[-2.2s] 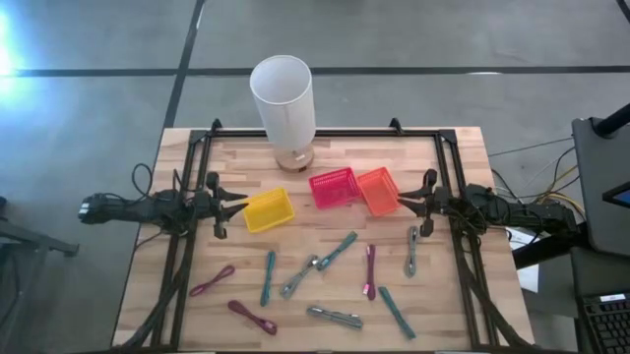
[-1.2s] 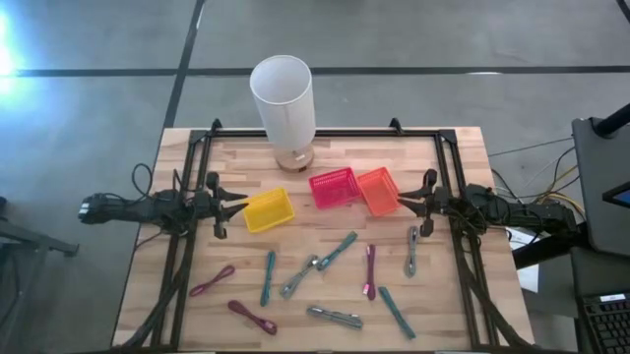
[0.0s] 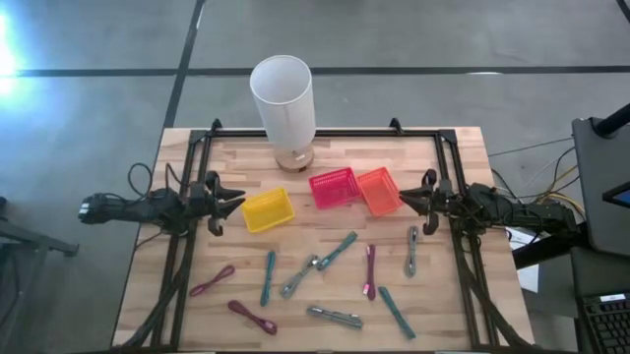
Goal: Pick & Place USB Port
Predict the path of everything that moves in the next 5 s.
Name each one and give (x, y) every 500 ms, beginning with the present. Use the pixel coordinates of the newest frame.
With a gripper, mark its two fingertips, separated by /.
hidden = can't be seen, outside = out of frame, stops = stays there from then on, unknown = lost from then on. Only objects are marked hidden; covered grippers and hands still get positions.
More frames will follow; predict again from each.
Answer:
robot's left gripper: (244, 192)/(244, 199) (249, 195)/(250, 201) (258, 192)/(259, 199) (274, 201)/(275, 212) (281, 223)/(283, 234) (278, 253)/(283, 263) (273, 261)/(278, 270) (271, 265)/(275, 272) (291, 262)/(291, 263) (294, 211)/(295, 211) (286, 195)/(287, 195)
robot's right gripper: (399, 197)/(400, 194) (407, 190)/(407, 186) (404, 188)/(405, 181) (384, 181)/(387, 169) (371, 183)/(374, 171) stops

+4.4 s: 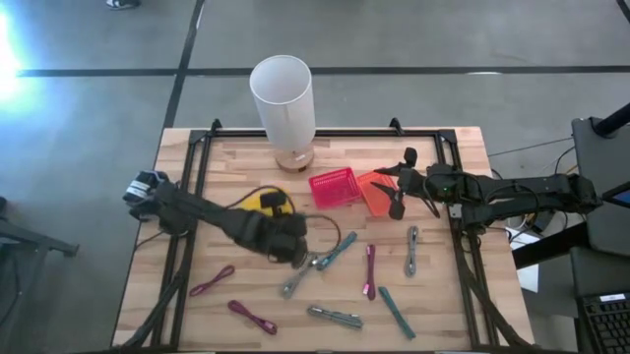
maroon USB cable bundle: (213, 281) (213, 281) (213, 281) (213, 281) (213, 281) (213, 281) (213, 281) (213, 281) (213, 281) (214, 280) (243, 279)
robot's left gripper: (295, 219)/(295, 220) (290, 194)/(291, 194) (277, 193)/(278, 193) (275, 197)/(276, 198) (277, 198)/(281, 202) (292, 207)/(295, 212) (271, 267)/(271, 271) (233, 264)/(235, 268) (226, 270)/(228, 274) (230, 271)/(233, 278) (254, 276)/(254, 276)
robot's right gripper: (371, 182)/(374, 173) (371, 182)/(374, 173) (371, 183)/(374, 173) (371, 183)/(374, 173) (371, 183)/(374, 173) (371, 192)/(373, 183) (359, 206)/(360, 197) (349, 205)/(349, 196) stops

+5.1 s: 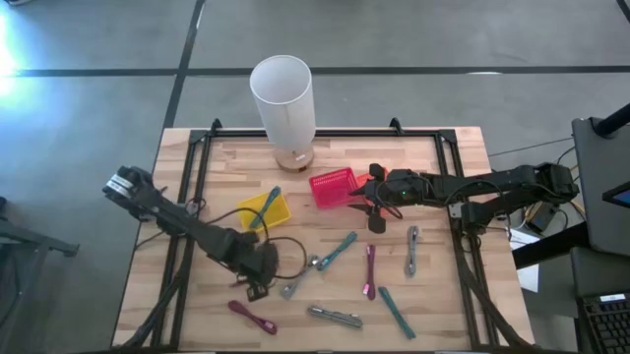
maroon USB cable bundle: (252, 278) hidden (323, 185) (326, 184) (328, 185) (327, 190) stops
robot's left gripper: (267, 273)/(267, 273) (308, 227)/(308, 227) (329, 181)/(330, 181) (323, 169)/(323, 170) (333, 173)/(333, 173) (335, 180)/(336, 181) (333, 172)/(336, 175) (332, 176)/(336, 181) (327, 175)/(331, 182) (335, 185)/(338, 192) (331, 189)/(333, 197)
robot's right gripper: (349, 205)/(349, 196) (351, 204)/(351, 194) (368, 204)/(369, 195) (366, 207)/(367, 198) (366, 208)/(367, 199) (366, 208)/(367, 199) (367, 208)/(368, 199) (367, 208)/(368, 199) (367, 208)/(368, 199) (370, 212)/(372, 204) (385, 225)/(389, 219)

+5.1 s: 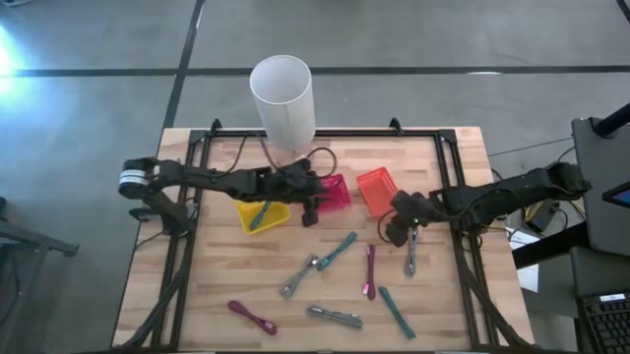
grey USB cable bundle: (411, 252) (411, 252) (412, 252) (412, 248) (406, 236) (399, 194) (390, 186) (383, 188) (381, 190) stops
robot's left gripper: (329, 189)/(331, 196) (317, 190)/(319, 197) (318, 189)/(320, 196) (319, 189)/(320, 196) (319, 189)/(320, 196) (319, 188)/(321, 195) (320, 187)/(322, 194) (320, 187)/(322, 195) (320, 187)/(322, 195) (319, 188)/(321, 195) (316, 197)/(317, 204)
robot's right gripper: (387, 227)/(391, 221) (407, 233)/(413, 229) (414, 233)/(422, 231) (414, 231)/(419, 230) (396, 224)/(397, 224) (390, 179)/(391, 178) (371, 171)/(372, 171) (375, 175)/(376, 174) (370, 186)/(373, 181) (361, 190)/(364, 184) (361, 198)/(363, 191)

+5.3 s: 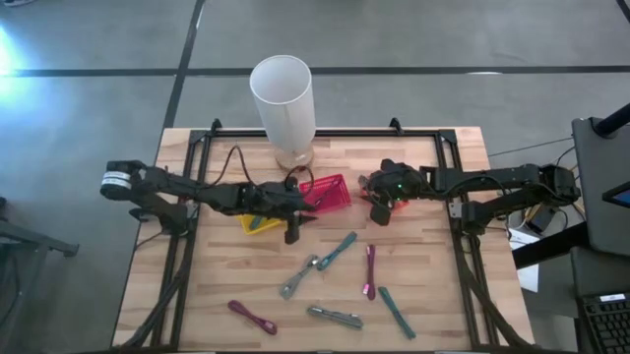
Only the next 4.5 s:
robot's left gripper: (317, 208)/(318, 216) (316, 236)/(315, 244) (318, 232)/(317, 240) (324, 235)/(323, 243) (343, 245)/(343, 252) (344, 238)/(345, 246) (344, 235)/(346, 241) (346, 236)/(348, 243) (346, 240)/(349, 246) (350, 243)/(350, 243)
robot's right gripper: (361, 198)/(362, 190) (355, 192)/(356, 184) stops

